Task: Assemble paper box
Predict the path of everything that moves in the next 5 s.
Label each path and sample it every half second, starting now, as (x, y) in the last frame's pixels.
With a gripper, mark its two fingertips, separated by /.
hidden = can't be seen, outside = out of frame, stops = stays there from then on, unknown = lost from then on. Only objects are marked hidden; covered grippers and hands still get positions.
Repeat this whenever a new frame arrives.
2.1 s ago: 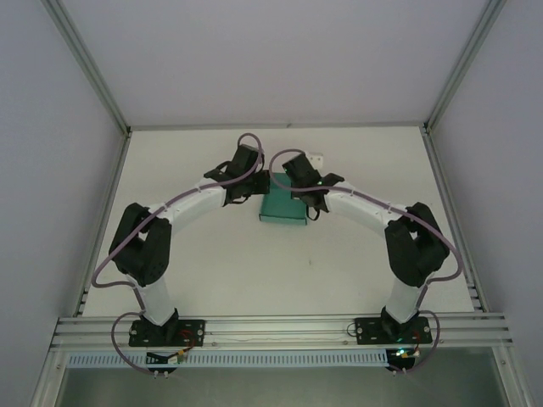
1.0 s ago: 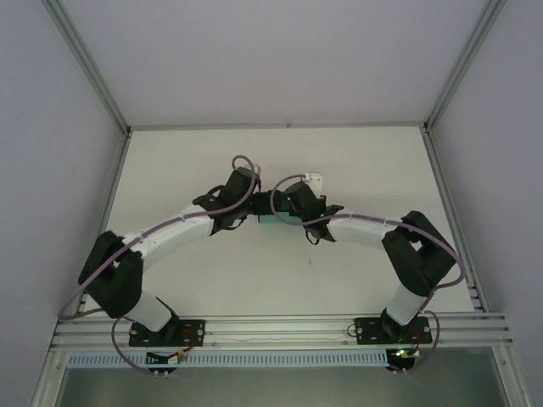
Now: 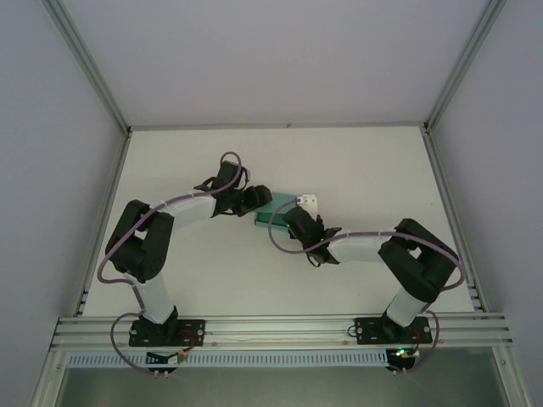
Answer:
teal paper box: (278, 212) (282, 207) (283, 206) (283, 204) (283, 202) (293, 195) (320, 193) (317, 200) (309, 202) (302, 204) (295, 206)
robot's left gripper: (255, 202)/(270, 197) (258, 205)/(269, 201) (260, 203)/(265, 200) (259, 202)/(262, 200) (259, 202)/(263, 199) (256, 178)/(278, 184) (280, 188)/(297, 219) (285, 190)/(297, 215) (293, 194)/(300, 213) (295, 199)/(299, 211) (276, 203)/(280, 215)
robot's right gripper: (299, 214)/(304, 213) (299, 229)/(321, 226) (304, 200)/(330, 203) (297, 195)/(317, 203) (289, 194)/(296, 199) (302, 183)/(311, 188) (331, 184)/(336, 194) (327, 190)/(332, 202) (325, 192)/(329, 203) (324, 188)/(330, 204) (339, 174)/(362, 184)

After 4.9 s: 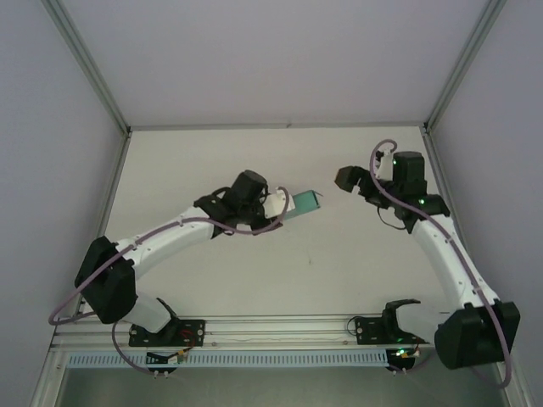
teal paper box: (295, 206) (289, 223) (288, 226) (288, 226) (286, 225) (286, 225) (287, 224) (286, 223) (285, 223) stops
robot's left gripper: (277, 203)/(280, 215) (274, 220)/(276, 231) (276, 221)/(278, 232) (276, 221)/(278, 232) (274, 220)/(277, 231) (273, 218)/(276, 228) (274, 218)/(277, 228) (270, 208)/(280, 234) (237, 201)/(256, 215) (256, 206)/(260, 209) (258, 206)/(259, 206)
robot's right gripper: (338, 174)/(361, 184) (320, 196)/(339, 188) (312, 209)/(320, 203) (314, 208)/(316, 207) (310, 203)/(310, 203) (311, 203)/(311, 203) (312, 208)/(312, 208) (313, 209)/(313, 209) (311, 208)/(311, 208) stops

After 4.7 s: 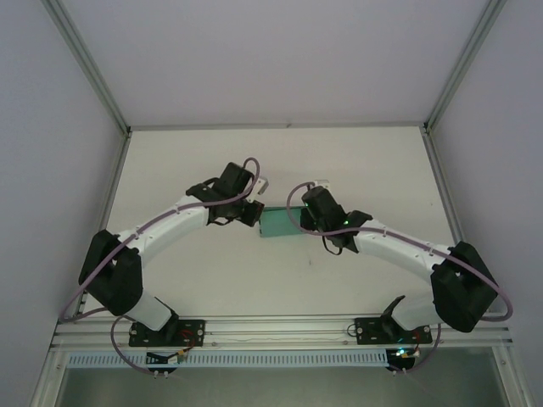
robot's left gripper: (258, 209)/(259, 209) (256, 206)/(257, 206) (260, 208)/(260, 208) (260, 210)/(261, 210) (261, 212)/(264, 212) (261, 213)/(266, 214) (246, 218)/(268, 226) (247, 211)/(274, 215) (262, 218)/(273, 218) (266, 213)/(270, 213) (265, 208)/(268, 208)
robot's right gripper: (310, 208)/(310, 208) (307, 209)/(307, 209) (308, 210)/(308, 210) (304, 215)/(317, 214) (303, 199)/(324, 200) (306, 205)/(318, 207) (310, 208)/(318, 210) (310, 209)/(318, 211) (312, 211)/(322, 214) (311, 206)/(318, 207) (314, 205)/(316, 205)

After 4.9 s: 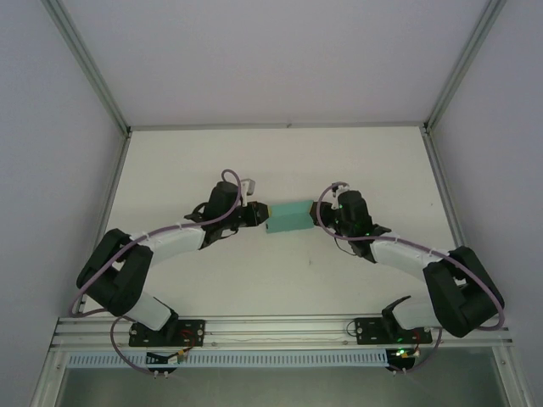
robot's left gripper: (266, 210)/(268, 210) (263, 206)/(271, 207) (244, 201)/(271, 205) (239, 200)/(267, 203) (233, 204)/(261, 207) (203, 209)/(234, 208) (196, 215)/(227, 211) (251, 226)/(275, 222) (269, 225)/(291, 222) (270, 221)/(287, 218) (276, 216)/(280, 215)
robot's right gripper: (313, 205)/(315, 206) (310, 207)/(324, 208) (298, 201)/(324, 191) (294, 219)/(308, 194) (298, 219)/(304, 204) (294, 212)/(303, 197) (280, 244)/(297, 219) (296, 198)/(319, 190) (292, 206)/(308, 202) (295, 212)/(305, 213) (296, 211)/(305, 213)

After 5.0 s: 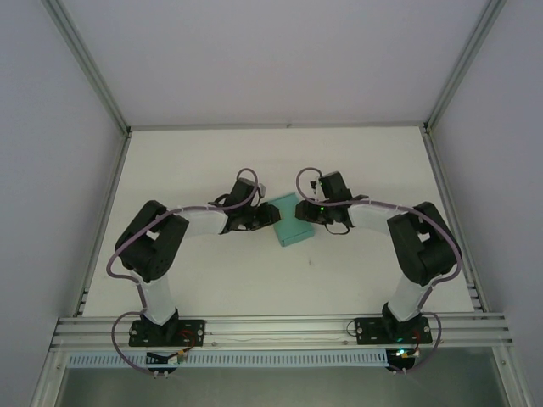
robot's left gripper: (275, 216)/(280, 215) (277, 214)/(279, 213) (270, 215)/(281, 213) (261, 217)/(282, 213) (266, 218)/(288, 213) (271, 224)/(287, 220) (280, 218)/(284, 216) (279, 217)/(283, 215) (278, 216)/(282, 214) (273, 220)/(285, 216) (250, 200)/(276, 197)
robot's right gripper: (296, 211)/(305, 213) (297, 210)/(305, 212) (297, 211)/(306, 213) (298, 209)/(310, 211) (294, 211)/(310, 214) (295, 220)/(305, 222) (299, 217)/(308, 219) (299, 216)/(307, 218) (299, 215)/(307, 218) (296, 208)/(308, 211) (299, 188)/(326, 193)

